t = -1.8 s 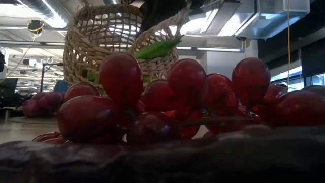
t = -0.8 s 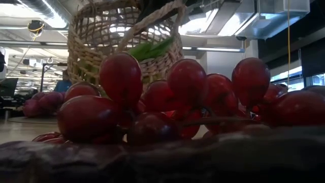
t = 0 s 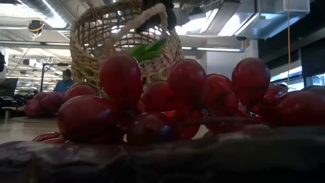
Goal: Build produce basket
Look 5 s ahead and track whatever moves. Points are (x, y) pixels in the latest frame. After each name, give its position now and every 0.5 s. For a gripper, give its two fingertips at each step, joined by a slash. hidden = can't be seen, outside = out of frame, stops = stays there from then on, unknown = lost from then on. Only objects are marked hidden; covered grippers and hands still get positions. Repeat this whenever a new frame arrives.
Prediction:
woven wicker basket: (126, 57) (124, 58) (122, 59) (121, 60) (118, 64) (115, 68) (113, 72) (111, 73) stops
green corn in husk: (131, 64) (125, 59) (132, 57) (133, 58) (131, 59) (128, 60) (126, 59) (122, 58) (120, 55) (119, 55) (121, 58)
right gripper: (135, 47)/(146, 50) (138, 44)/(151, 47) (143, 44)/(155, 46) (143, 45)/(155, 47) (140, 47)/(152, 50) (137, 49)/(149, 52) (137, 51)/(151, 54) (136, 50)/(153, 53) (120, 15)/(140, 19) (108, 10)/(137, 10) (137, 34)/(154, 31)

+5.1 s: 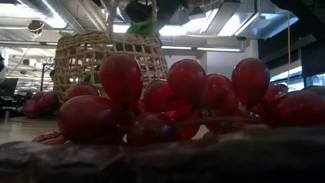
woven wicker basket: (111, 74) (137, 76) (164, 74) (167, 69) stops
green corn in husk: (122, 58) (154, 65) (182, 57) (189, 47) stops
purple produce cluster: (47, 104) (67, 105) hidden hidden hidden hidden hidden hidden hidden hidden hidden
flat round mat: (80, 120) (104, 120) (129, 121) stops
left gripper: outside outside outside (79, 14)/(85, 9) (65, 25)/(70, 21) (51, 37)/(56, 33) (37, 40)/(41, 37) (23, 29)/(27, 26) (10, 18)/(14, 16) outside outside
right gripper: (145, 40)/(158, 37) (165, 55)/(175, 55) (182, 48)/(192, 48) (178, 11)/(201, 11) outside outside outside outside outside outside outside

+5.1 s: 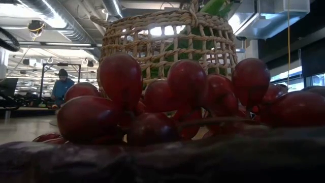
red chili pepper: hidden hidden hidden (152, 4) (151, 55) (147, 64) hidden hidden hidden hidden hidden
left gripper: outside outside outside (148, 2)/(158, 3) (149, 52)/(159, 52) (147, 59)/(160, 59) (143, 55)/(166, 54) (146, 40)/(167, 39) outside outside outside

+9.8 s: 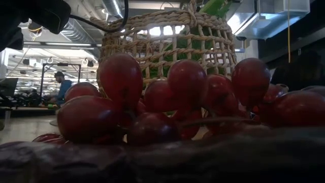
small dark red fruit: hidden hidden hidden hidden hidden hidden hidden hidden hidden (156, 33) (155, 46)
left gripper: outside outside outside outside outside outside outside outside outside (150, 32)/(162, 31) (149, 46)/(163, 44)

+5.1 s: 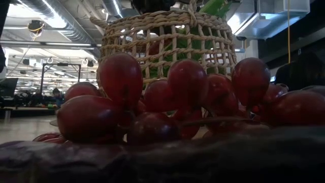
left gripper: (149, 49)/(164, 47) (145, 45)/(167, 43) (148, 23)/(166, 22) outside outside (29, 32)/(45, 32) (54, 71)/(64, 62) (65, 102)/(74, 89) (66, 108)/(76, 98) (68, 114)/(78, 106) (72, 92)/(80, 88)

